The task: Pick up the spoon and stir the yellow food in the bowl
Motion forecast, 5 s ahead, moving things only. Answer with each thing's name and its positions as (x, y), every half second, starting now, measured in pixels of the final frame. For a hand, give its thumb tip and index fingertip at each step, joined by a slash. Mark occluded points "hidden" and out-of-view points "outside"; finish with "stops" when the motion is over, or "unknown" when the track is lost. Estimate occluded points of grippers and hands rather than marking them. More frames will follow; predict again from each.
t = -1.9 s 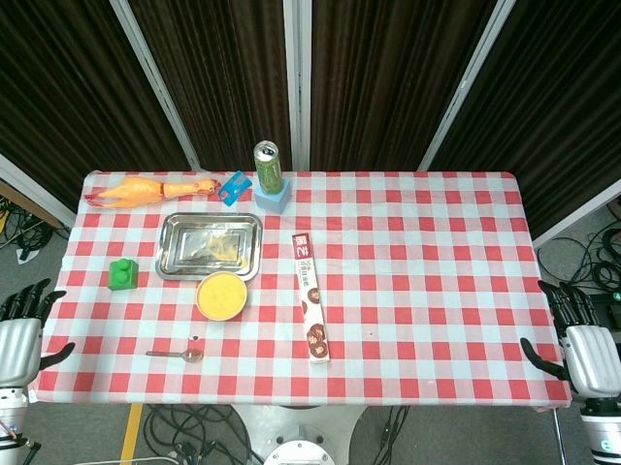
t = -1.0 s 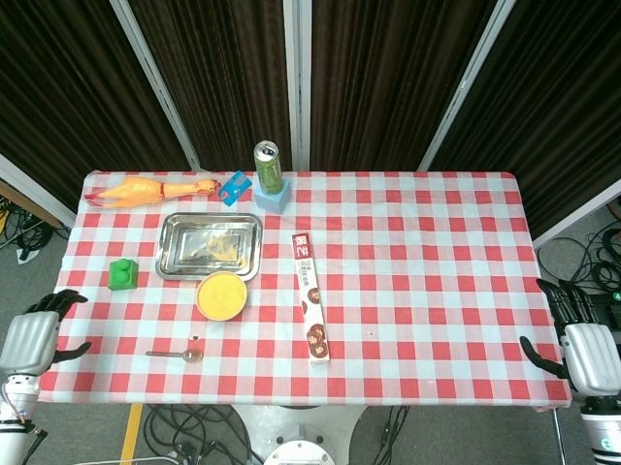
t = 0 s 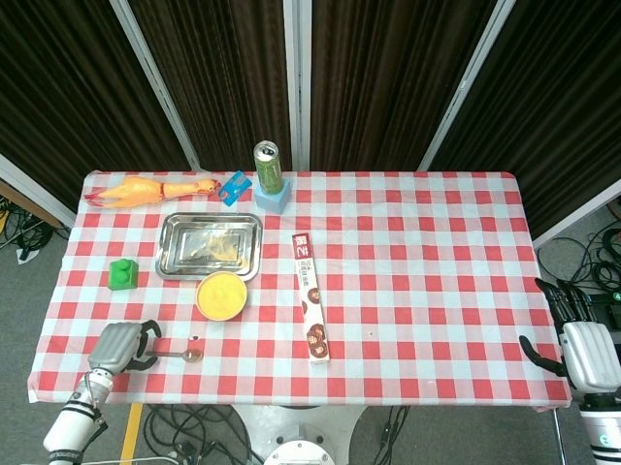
metal spoon: (176, 355) (176, 355) (176, 355) (174, 354) (172, 318) (201, 294) (201, 293) (202, 293) (202, 293) (200, 292) (196, 287)
left robot hand: (156, 358)/(159, 336) (162, 360)/(164, 345) (163, 358)/(166, 350) (160, 356)/(163, 348) (156, 317)/(158, 310) (185, 292)/(189, 284) (187, 293)/(192, 283) (187, 293)/(192, 281) (189, 293)/(192, 284) (188, 292)/(191, 284) (183, 288)/(189, 278)
right robot hand: (522, 336)/(537, 279) (523, 338)/(538, 280) (525, 339)/(540, 282) (527, 340)/(542, 283) (534, 336)/(551, 279) (537, 335)/(554, 278) (537, 336)/(554, 278) (544, 333)/(564, 275) stops

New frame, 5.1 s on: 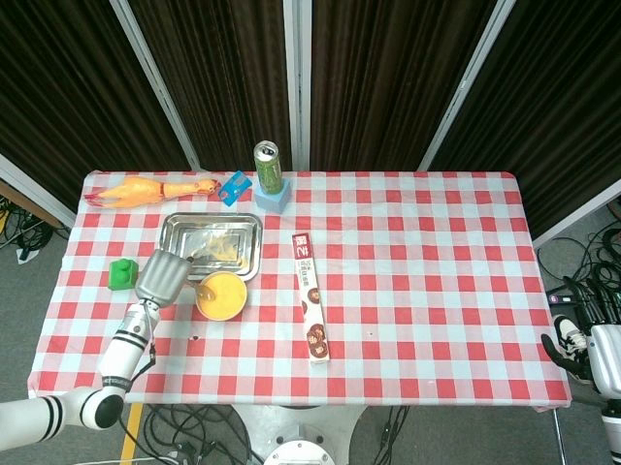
metal spoon: (195, 286) (198, 284) (203, 284) (208, 289) (208, 287) (206, 281) (209, 289) (207, 289) (206, 288) hidden hidden
left robot hand: (182, 287)/(188, 277) (192, 285)/(199, 275) (196, 284)/(204, 274) (200, 288)/(208, 279) (198, 286)/(206, 278) (197, 280)/(206, 271) (199, 287)/(207, 278) (194, 285)/(201, 276) (192, 284)/(199, 275) (206, 282)/(215, 270) (218, 281)/(228, 268)

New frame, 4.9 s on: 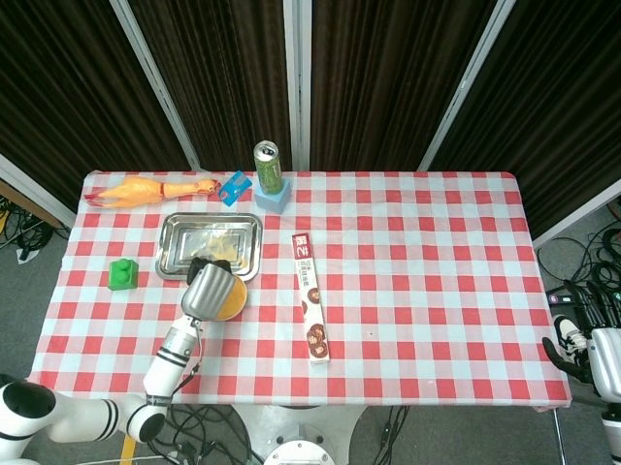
metal spoon: hidden hidden hidden hidden hidden hidden hidden hidden (208, 257) (199, 249) (194, 251)
left robot hand: (218, 281)/(229, 268) (215, 281)/(226, 268) (213, 279)/(223, 266) (211, 280)/(221, 267) (211, 280)/(221, 268) (209, 274)/(219, 262) (210, 271)/(220, 259) (212, 268)/(222, 256) (202, 255)/(211, 245) (188, 248)/(194, 237) (178, 245)/(180, 217)

